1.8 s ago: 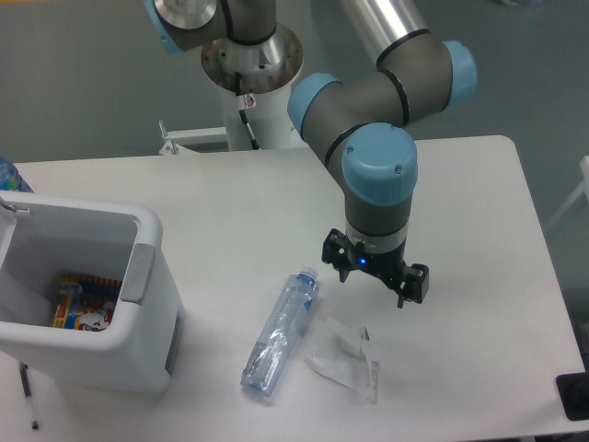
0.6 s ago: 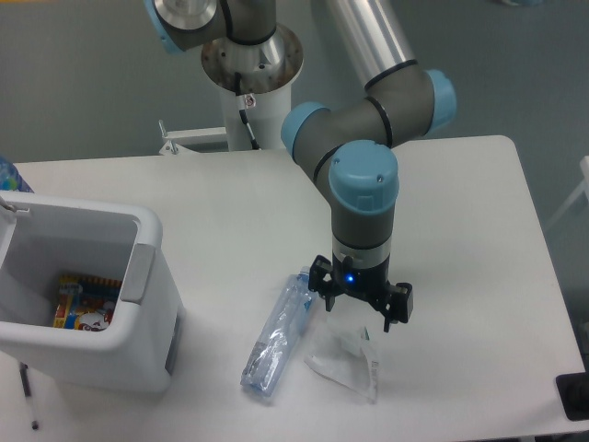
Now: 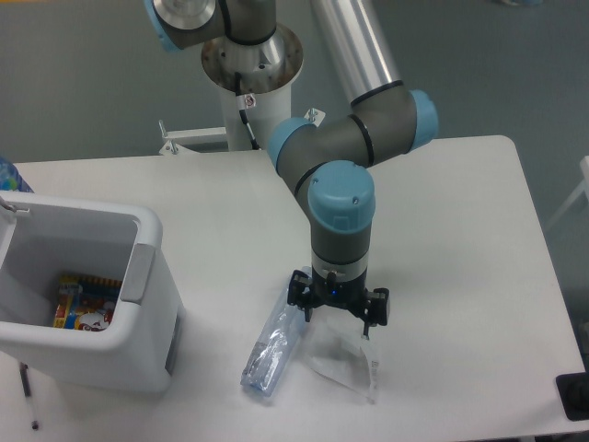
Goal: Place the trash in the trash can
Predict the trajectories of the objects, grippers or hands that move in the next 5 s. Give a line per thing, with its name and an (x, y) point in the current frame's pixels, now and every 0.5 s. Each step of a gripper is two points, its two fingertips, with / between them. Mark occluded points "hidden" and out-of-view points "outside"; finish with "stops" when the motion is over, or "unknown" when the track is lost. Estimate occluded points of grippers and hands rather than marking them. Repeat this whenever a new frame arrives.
white plastic wrapper: (344, 357) (344, 357) (344, 357) (335, 369) (330, 393) (302, 403) (248, 377) (169, 329) (83, 278) (66, 273) (97, 292)
gripper: (365, 331)/(311, 319) (354, 322)/(304, 312) (354, 331)/(327, 328) (341, 335)/(341, 335) (347, 349)/(347, 349) (324, 366)/(324, 366) (281, 339)/(281, 339) (210, 283)/(210, 283) (118, 227)/(118, 227) (110, 236)/(69, 220) (119, 255)/(59, 232)

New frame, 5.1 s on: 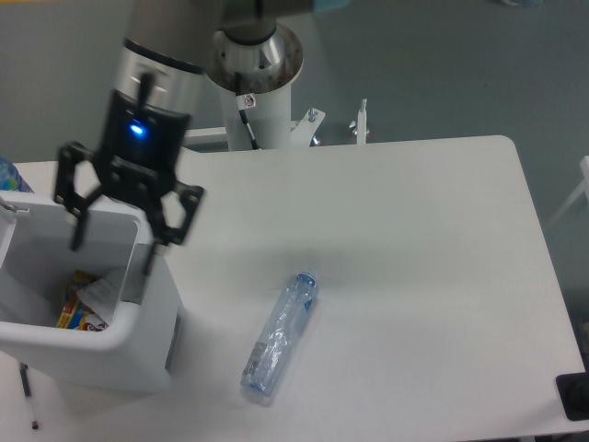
gripper: (134, 268)/(71, 246) (273, 320)/(209, 310) (355, 345)/(288, 348) (333, 371)/(269, 372) (308, 382)/(249, 371) (293, 380)/(239, 363) (289, 385)/(239, 367) (280, 383)/(233, 364) (279, 379)/(249, 367) (272, 377)/(254, 370) (281, 385)/(261, 379)

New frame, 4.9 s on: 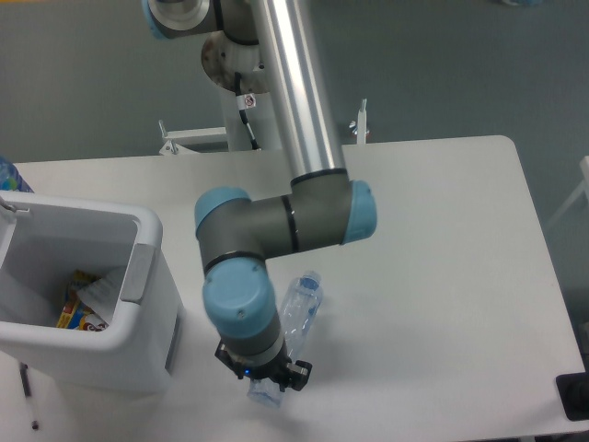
clear plastic bottle: (286, 341) (285, 353) (273, 340) (216, 308) (120, 272) (58, 258) (66, 268) (68, 276) (66, 281) stops
gripper: (281, 384)/(261, 378) (287, 397)/(263, 392) (284, 372)/(256, 362) (232, 343)/(201, 325) (120, 283)/(91, 255) (15, 277)/outside (19, 294)/outside (41, 301)/outside (179, 327)/(109, 268) (358, 320)/(289, 297) (398, 297)/(339, 276)

